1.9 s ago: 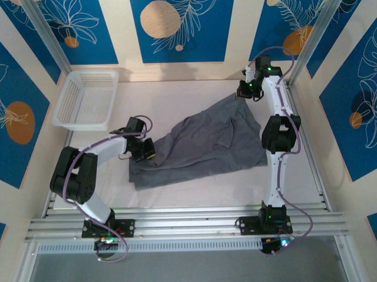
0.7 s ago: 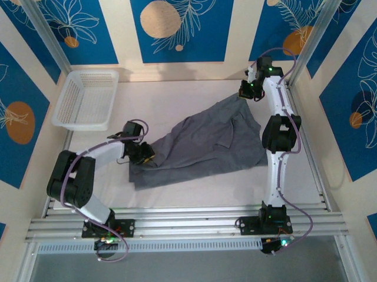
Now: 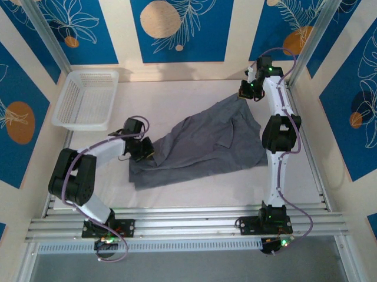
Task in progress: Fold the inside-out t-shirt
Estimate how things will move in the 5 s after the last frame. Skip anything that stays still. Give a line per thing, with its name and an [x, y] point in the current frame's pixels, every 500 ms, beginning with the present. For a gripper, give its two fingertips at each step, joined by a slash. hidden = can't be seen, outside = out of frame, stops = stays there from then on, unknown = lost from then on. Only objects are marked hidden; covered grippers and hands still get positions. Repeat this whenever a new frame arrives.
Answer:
gray t-shirt: [205, 146] [198, 144] [196, 142] [196, 141] [200, 147] [202, 151] stops
robot's left gripper: [152, 153]/[152, 153] [138, 113]/[138, 113] [123, 121]/[123, 121] [124, 118]/[124, 118] [123, 141]/[123, 141] [124, 147]/[124, 147] [122, 145]/[128, 140] [133, 146]/[141, 141] [133, 149]/[141, 144] [134, 147]/[142, 143] [139, 148]/[147, 144]
robot's right gripper: [240, 96]/[240, 96] [242, 97]/[243, 97] [246, 95]/[246, 95] [244, 95]/[244, 96] [257, 109]/[257, 109] [250, 124]/[252, 125] [254, 100]/[262, 105] [237, 107]/[245, 110] [243, 109]/[243, 109] [249, 133]/[255, 137] [229, 119]/[237, 123]

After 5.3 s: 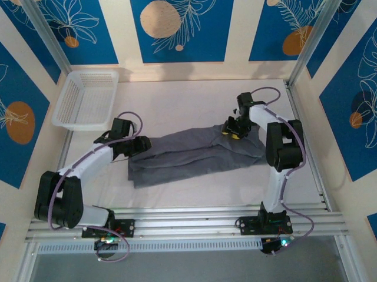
gray t-shirt: [201, 153] [201, 153] [201, 153] [201, 153] [194, 147] [184, 152] [184, 152] [183, 149] [178, 141] stops
robot's left gripper: [141, 149]/[149, 145] [141, 150]/[150, 146] [146, 150]/[153, 147] [160, 145]/[160, 145] [179, 117]/[179, 117] [178, 108]/[178, 108] [167, 116]/[167, 116] [174, 105]/[174, 105] [167, 96]/[171, 93] [146, 133]/[155, 127] [147, 176]/[158, 169]
robot's right gripper: [224, 133]/[232, 136] [229, 137]/[229, 137] [227, 144]/[234, 148] [231, 142]/[231, 142] [218, 153]/[219, 153] [199, 150]/[199, 150] [196, 163]/[196, 163] [186, 156]/[186, 157] [185, 142]/[186, 142] [207, 168]/[216, 172] [204, 176]/[204, 176]

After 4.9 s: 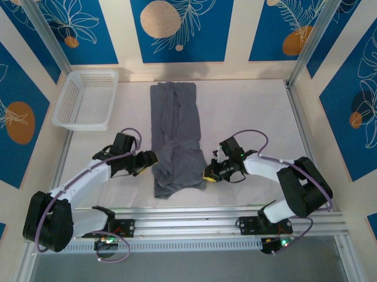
gray t-shirt: [177, 140] [177, 140] [177, 140] [178, 141] [179, 142] [176, 123] [174, 117] [174, 117] [175, 123] [177, 137] [180, 152]
robot's left gripper: [147, 168]/[157, 161] [151, 182]/[162, 174] [161, 175]/[165, 172] [167, 176]/[168, 176] [166, 181]/[166, 181] [161, 126]/[161, 126] [150, 107]/[155, 103] [143, 128]/[152, 121] [156, 140]/[161, 136] [156, 142]/[156, 142] [155, 176]/[162, 173]
robot's right gripper: [204, 177]/[205, 177] [202, 174]/[202, 174] [202, 174]/[202, 174] [202, 174]/[202, 174] [212, 177]/[212, 177] [200, 118]/[200, 118] [188, 87]/[197, 91] [200, 121]/[212, 125] [195, 133]/[201, 136] [204, 135]/[204, 135] [209, 173]/[211, 174]

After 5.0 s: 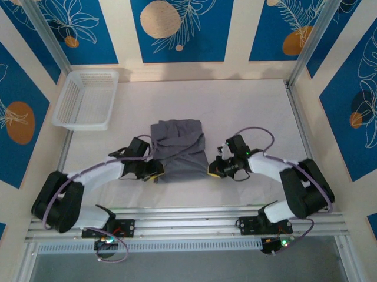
gray t-shirt: [180, 152] [181, 155] [181, 154] [181, 154] [181, 154] [181, 154] [181, 154] [181, 154] [180, 127] [174, 132] [175, 143]
robot's left gripper: [156, 175]/[162, 172] [158, 168]/[166, 164] [163, 153]/[163, 153] [158, 123]/[163, 119] [143, 124]/[154, 119] [151, 131]/[160, 127] [156, 128]/[162, 125] [162, 125]/[163, 125] [148, 80]/[148, 80] [157, 158]/[157, 158] [147, 149]/[147, 149]
robot's right gripper: [208, 172]/[209, 172] [205, 143]/[212, 147] [202, 143]/[202, 143] [199, 112]/[204, 117] [205, 122]/[214, 126] [198, 125]/[202, 127] [199, 127]/[200, 127] [199, 127]/[200, 127] [200, 78]/[200, 78] [204, 160]/[205, 160] [197, 134]/[198, 134]

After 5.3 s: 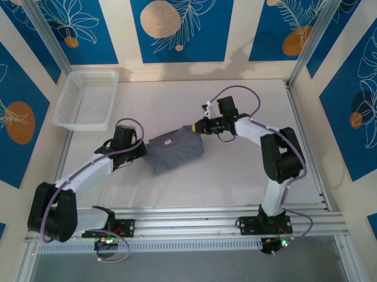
gray t-shirt: [175, 149] [174, 150] [174, 150] [178, 150] [192, 144] [228, 129] [230, 126] [236, 114] [243, 103] [246, 98] [255, 93]
robot's left gripper: [143, 149]/[143, 148] [142, 143]/[148, 142] [153, 138]/[159, 136] [140, 153]/[154, 145] [184, 146]/[193, 142] [213, 129]/[227, 125] [152, 115]/[169, 112] [137, 134]/[155, 131] [133, 136]/[150, 133] [135, 138]/[152, 135] [130, 142]/[147, 139]
robot's right gripper: [194, 129]/[194, 129] [189, 128]/[194, 129] [184, 136]/[190, 137] [200, 125]/[207, 128] [219, 125]/[224, 132] [246, 121]/[250, 131] [228, 136]/[231, 144] [236, 123]/[238, 127] [238, 111]/[241, 120] [226, 104]/[230, 111] [237, 99]/[240, 104]

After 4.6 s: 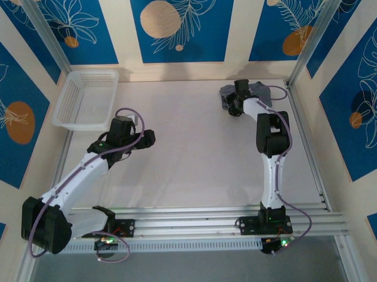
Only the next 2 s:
gray t-shirt: [246, 97] [258, 92] stops
robot's left gripper: [134, 138]/[151, 136] [129, 142]/[146, 139] [107, 141]/[129, 137] [94, 146]/[116, 142] [110, 131]/[130, 131]
robot's right gripper: [227, 101]/[230, 107] [240, 96]/[244, 102] [244, 91]/[254, 98] [241, 136]/[259, 138] [240, 132]/[259, 133]

